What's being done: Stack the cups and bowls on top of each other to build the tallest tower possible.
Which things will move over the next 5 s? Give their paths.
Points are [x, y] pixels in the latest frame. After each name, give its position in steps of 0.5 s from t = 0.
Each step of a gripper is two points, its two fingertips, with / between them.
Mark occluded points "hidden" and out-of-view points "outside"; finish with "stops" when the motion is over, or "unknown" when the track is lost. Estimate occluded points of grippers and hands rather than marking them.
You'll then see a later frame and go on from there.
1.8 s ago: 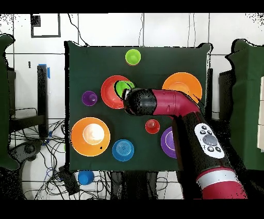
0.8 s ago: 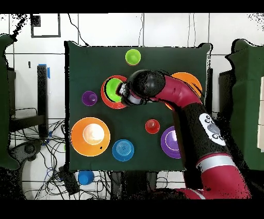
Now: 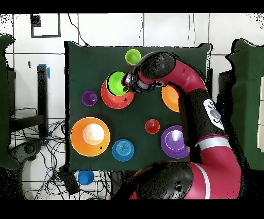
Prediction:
green bowl: [119, 84] [125, 76] [131, 67] [137, 62] [139, 58] [136, 56] [134, 55] [134, 55] [134, 54] [132, 54] [129, 53]
gripper: [126, 89]/[126, 89] [133, 81]/[133, 81] [139, 73]/[139, 73] [145, 68]/[145, 68] [146, 65]/[146, 65] [143, 63]/[143, 63] [140, 62]/[140, 62] [141, 62]/[141, 62] [141, 61]/[141, 61] [139, 60]/[139, 60] [135, 60]/[135, 60]

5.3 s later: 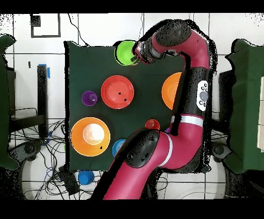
green bowl: [127, 53] [127, 53] [128, 53] [129, 54] [129, 52] [130, 51] [132, 51] [133, 53] [133, 56] stops
gripper: [133, 60]/[133, 60] [134, 59]/[134, 59] [134, 59]/[134, 59] [135, 61]/[135, 61] [135, 59]/[135, 59] [136, 57]/[136, 57] [138, 58]/[138, 58] [139, 60]/[139, 60] [138, 63]/[138, 63] stops

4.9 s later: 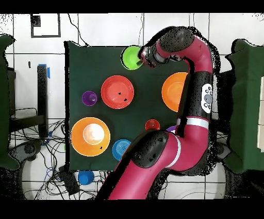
gripper: [139, 64]/[139, 64] [137, 62]/[142, 66] [136, 63]/[142, 68] [137, 64]/[143, 69] [137, 62]/[144, 67] [139, 58]/[145, 63] [138, 54]/[145, 59] [139, 50]/[147, 55] [142, 55]/[151, 58] [139, 63]/[149, 65] [131, 72]/[140, 73]

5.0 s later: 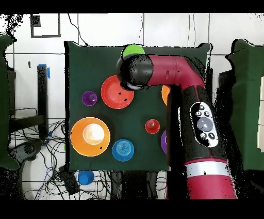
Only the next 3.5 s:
gripper: [131, 72]/[140, 73] [127, 83]/[136, 84] [129, 99]/[138, 99] [130, 108]/[138, 107] [132, 108]/[140, 108] [145, 108]/[153, 108] [149, 108]/[158, 109] [148, 109]/[157, 109]

